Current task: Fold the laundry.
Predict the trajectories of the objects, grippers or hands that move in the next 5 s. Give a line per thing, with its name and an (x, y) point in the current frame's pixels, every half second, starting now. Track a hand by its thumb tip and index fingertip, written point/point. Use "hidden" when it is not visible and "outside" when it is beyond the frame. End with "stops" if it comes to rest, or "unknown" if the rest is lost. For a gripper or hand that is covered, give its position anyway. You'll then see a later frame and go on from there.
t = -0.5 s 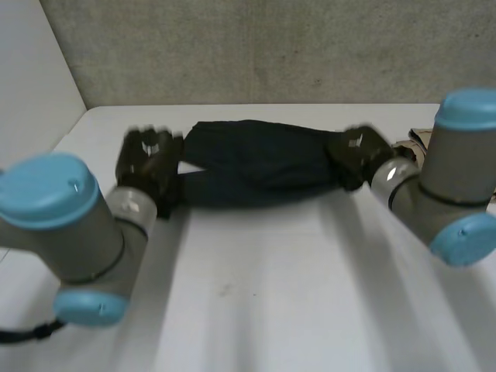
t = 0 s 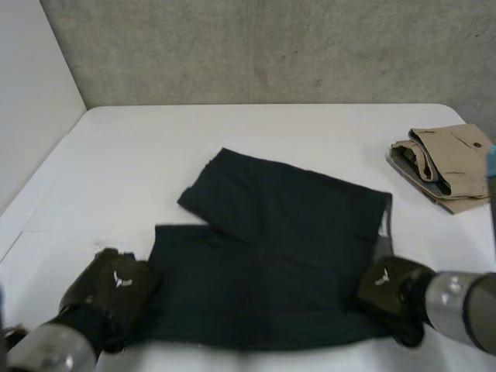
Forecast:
dark shorts: (267, 260) (271, 255) (275, 250) (283, 231) (303, 211) (304, 209) (300, 211) (294, 214) (286, 218) (281, 221) (281, 221)
left robot hand: (137, 329)/(151, 293) (144, 336)/(162, 281) (150, 343)/(174, 270) (189, 215)/(202, 179) (231, 163)/(238, 142) (225, 191)/(230, 150) (208, 232)/(211, 164) (195, 236)/(200, 157) (185, 215)/(193, 135) (192, 191)/(203, 111) (253, 226)/(272, 151)
right robot hand: (371, 320)/(357, 298) (375, 296)/(357, 272) (380, 273)/(357, 245) (376, 237)/(360, 213) (385, 202)/(375, 180) (391, 223)/(382, 194) (394, 258)/(386, 219) (350, 265)/(337, 230) (272, 252)/(254, 233) (253, 232)/(230, 193) (329, 223)/(311, 159)

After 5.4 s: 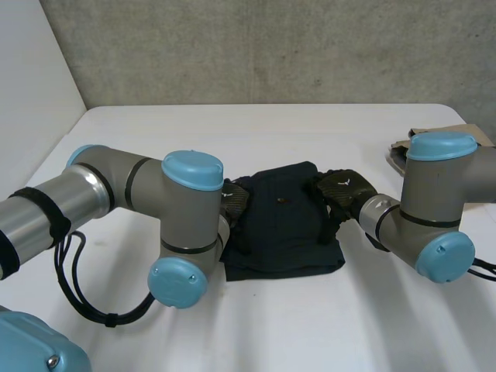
dark shorts: (281, 222) (280, 222) (280, 222) (280, 222) (278, 221) (310, 166) (375, 118) (451, 133) (467, 138) (473, 141) (473, 142)
left robot hand: (246, 251)/(248, 195) (224, 199)/(236, 118) (215, 194)/(234, 103) (215, 221)/(239, 130) (213, 238)/(240, 147) (209, 235)/(235, 145) (207, 231)/(232, 140) (210, 230)/(234, 139) (213, 233)/(236, 142) (210, 235)/(232, 144) (206, 215)/(225, 119)
right robot hand: (322, 242)/(310, 188) (357, 198)/(347, 126) (360, 199)/(348, 132) (341, 232)/(325, 183) (325, 246)/(307, 214) (347, 170)/(330, 143) (372, 98)/(357, 71) outside outside outside outside

